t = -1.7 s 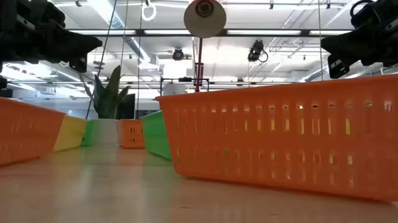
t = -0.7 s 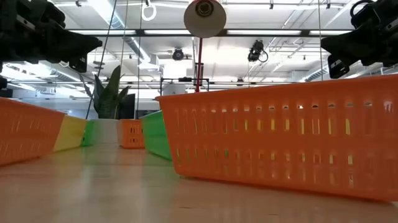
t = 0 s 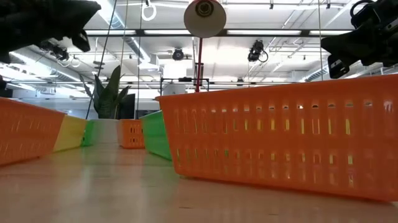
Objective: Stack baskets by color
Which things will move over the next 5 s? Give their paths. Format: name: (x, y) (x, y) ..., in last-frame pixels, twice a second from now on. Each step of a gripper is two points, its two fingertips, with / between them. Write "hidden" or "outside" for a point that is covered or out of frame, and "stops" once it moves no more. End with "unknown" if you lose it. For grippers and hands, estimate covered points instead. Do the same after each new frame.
robot's left gripper: (103, 8)/(103, 8) (149, 56)/(150, 55) (149, 121)/(155, 120) (148, 134)/(148, 134) (149, 132)/(149, 132) (149, 133)/(149, 133) (150, 107)/(149, 106) (205, 69)/(206, 63) (227, 91)/(235, 81) (258, 92)/(271, 85) (293, 125)/(309, 125)

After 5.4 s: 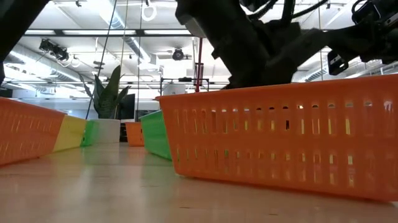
orange plastic basket: (151, 134) (151, 134) (147, 134) (147, 134) (147, 134) (144, 134) (141, 133) (146, 134) (151, 134) stops
yellow plastic basket: (274, 138) (223, 129) hidden hidden hidden hidden hidden hidden hidden hidden hidden
robot's left gripper: (291, 126)/(292, 126) (228, 108)/(229, 108) (208, 130)/(212, 130) (198, 102)/(210, 102) (142, 112)/(138, 116) (147, 125)/(145, 128) (136, 134)/(135, 134) (150, 133)/(149, 134) (164, 134)/(162, 137) (164, 94)/(165, 96) (224, 60)/(229, 55)

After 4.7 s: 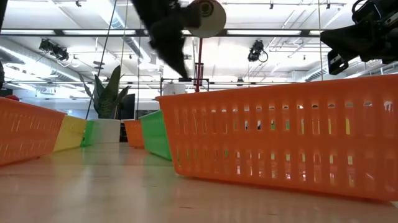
orange plastic basket: (289, 138) (289, 138) (289, 138) (289, 138) (289, 138) (299, 135) (308, 133) (314, 131) stops
green plastic basket: (188, 135) (188, 135) (188, 135) (188, 135) (192, 134) (225, 121) (259, 108) (275, 110) (264, 126) (256, 134) (255, 135)
robot's left gripper: (191, 77)/(192, 76) (206, 56)/(209, 48) (190, 110)/(200, 102) (179, 119)/(183, 118) (191, 134)/(194, 134) (231, 35)/(232, 34) (306, 58)/(306, 58) (284, 98)/(285, 98) (268, 123)/(268, 123) (257, 125)/(258, 126) (250, 125)/(252, 126)

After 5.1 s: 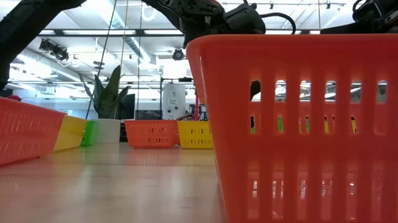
orange plastic basket: (314, 131) (314, 131) (314, 131) (314, 131) (314, 131) (314, 131) (314, 131) (314, 131) (312, 123) (304, 84) (296, 44)
robot's left gripper: (249, 125)/(252, 127) (241, 100)/(248, 100) (234, 99)/(241, 99) (243, 51)/(251, 49) (209, 45)/(211, 44) (255, 28)/(257, 29) (245, 5)/(241, 4) (204, 16)/(148, 26) (232, 90)/(188, 112) (255, 122)/(230, 136) outside
robot's right gripper: (321, 33)/(320, 34) (321, 33)/(320, 34) (321, 32)/(320, 33) (321, 33)/(320, 33) outside outside (326, 28)/(325, 29) (318, 44)/(318, 45) (318, 44)/(318, 45) (318, 53)/(317, 54) (318, 56)/(318, 57)

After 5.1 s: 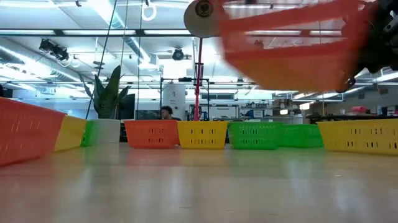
orange plastic basket: (295, 36) (168, 77) (157, 109) (155, 124) (155, 127) stops
yellow plastic basket: (366, 136) (366, 136) (366, 136) (366, 136) (366, 136) (366, 135) (369, 131) (372, 127) (374, 126) (372, 131) (371, 136)
robot's left gripper: (248, 7)/(248, 7) (152, 58)/(151, 59) (146, 110)/(146, 110) (146, 112)/(143, 116) (143, 93)/(142, 94) (153, 70)/(153, 69) (176, 65)/(177, 64) (179, 69)/(179, 69) stops
robot's right gripper: (318, 57)/(318, 58) (319, 61)/(318, 62) (317, 67)/(317, 68) (311, 70)/(310, 70) (311, 70)/(310, 71) (304, 61)/(304, 61) (392, 65)/(392, 65) outside outside outside outside

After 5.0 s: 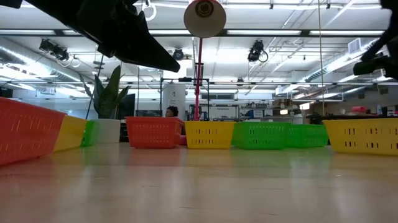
yellow plastic basket: (371, 136) (370, 136) (312, 102) (239, 59) (217, 95) (215, 105) (214, 116) (213, 118) (213, 118) (210, 114) (212, 107)
robot's left gripper: (179, 68)/(179, 68) (179, 68)/(180, 68) (180, 67)/(180, 67) (178, 63)/(178, 63) (150, 29)/(150, 29) stops
robot's right gripper: outside outside outside (248, 40)/(247, 40) (215, 86)/(215, 86) (210, 100)/(210, 100) (199, 98)/(200, 96) (222, 78)/(219, 77) (207, 96)/(206, 96) (202, 95)/(202, 95) (206, 88)/(206, 88)

